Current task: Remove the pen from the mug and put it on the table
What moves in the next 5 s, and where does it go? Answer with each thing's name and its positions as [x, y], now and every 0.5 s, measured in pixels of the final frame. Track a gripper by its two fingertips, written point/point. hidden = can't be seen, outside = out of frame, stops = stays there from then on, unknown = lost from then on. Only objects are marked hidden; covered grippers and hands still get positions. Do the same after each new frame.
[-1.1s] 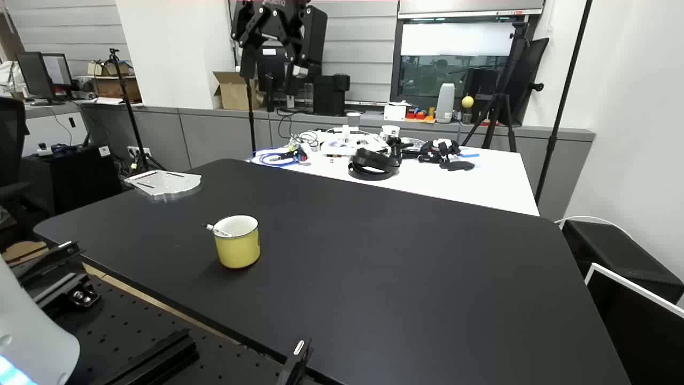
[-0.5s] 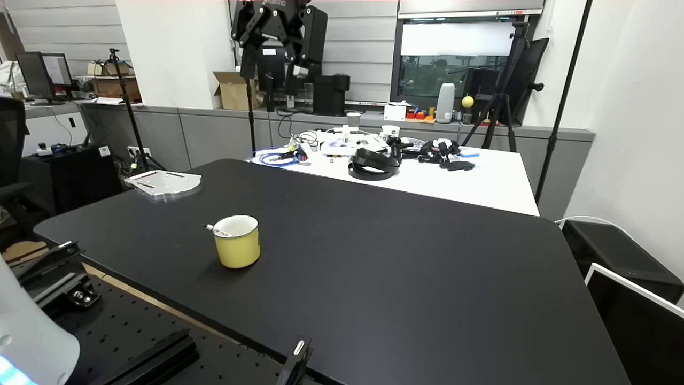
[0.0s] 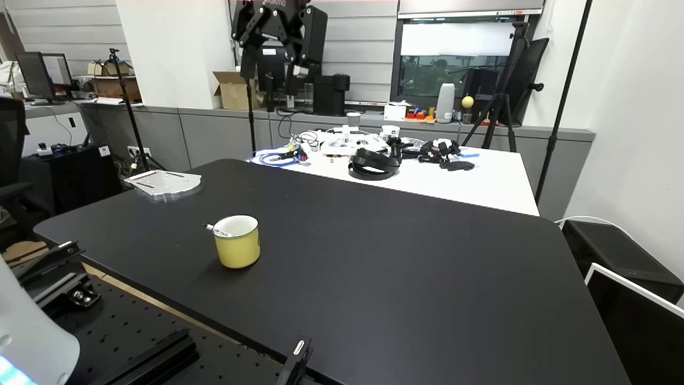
gripper: [291, 94]/[251, 79] [291, 94]/[251, 79] [289, 105]/[252, 90] [270, 142]/[243, 125] [251, 176]/[231, 158] [234, 208]/[218, 188] [220, 232]/[207, 211] [218, 241]/[206, 220] [213, 242]/[206, 230] [208, 238]/[206, 234] [207, 229]/[205, 226]

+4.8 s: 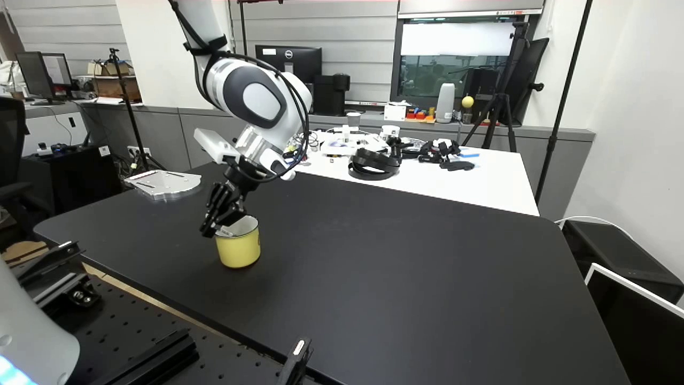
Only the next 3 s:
white pen with black cap: [226, 234] [227, 210] [245, 184] [281, 180] [283, 200] [285, 213] [285, 213]
gripper: [209, 236]/[207, 232] [203, 207]/[201, 204] [227, 176]/[224, 172] [266, 183]/[263, 180] [273, 212]/[270, 210] [277, 220]/[266, 214] [287, 207]/[268, 195]

